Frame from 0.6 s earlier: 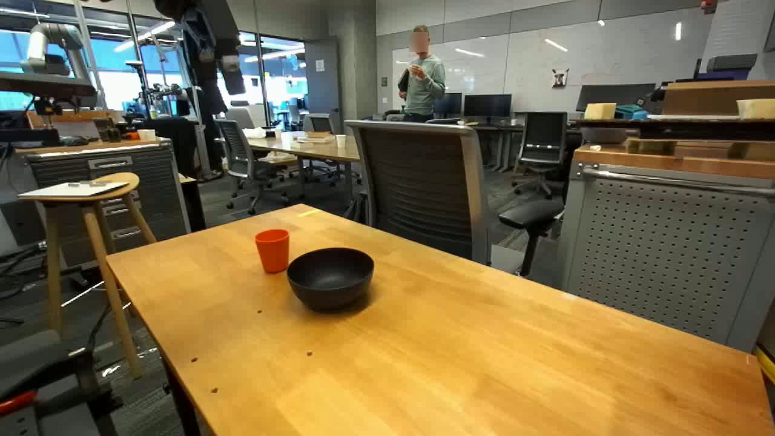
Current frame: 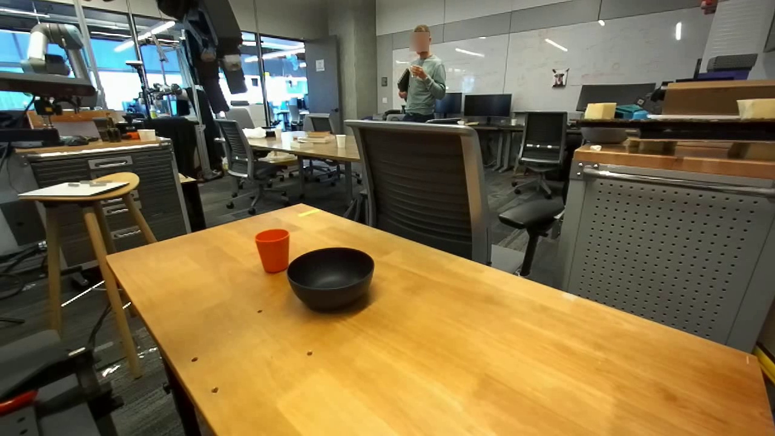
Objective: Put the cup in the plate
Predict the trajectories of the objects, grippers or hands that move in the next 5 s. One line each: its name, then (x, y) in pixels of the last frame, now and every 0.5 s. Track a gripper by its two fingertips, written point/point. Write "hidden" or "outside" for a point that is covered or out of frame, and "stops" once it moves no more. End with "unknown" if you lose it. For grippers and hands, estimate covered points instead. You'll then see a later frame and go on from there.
orange cup: (272, 251) (272, 251) (272, 251) (272, 251) (272, 251) (272, 252) (274, 243) (318, 214) (333, 234) (327, 260) (325, 271)
gripper: (239, 94)/(223, 111) (268, 162)/(248, 165) (281, 209)/(258, 206) (287, 231)/(264, 225) (292, 251)/(273, 244) (283, 258)/(277, 255) (278, 253)/(276, 252) (324, 212)/(323, 211) (343, 232)/(342, 231) (327, 269)/(326, 268) (339, 263)/(332, 257)

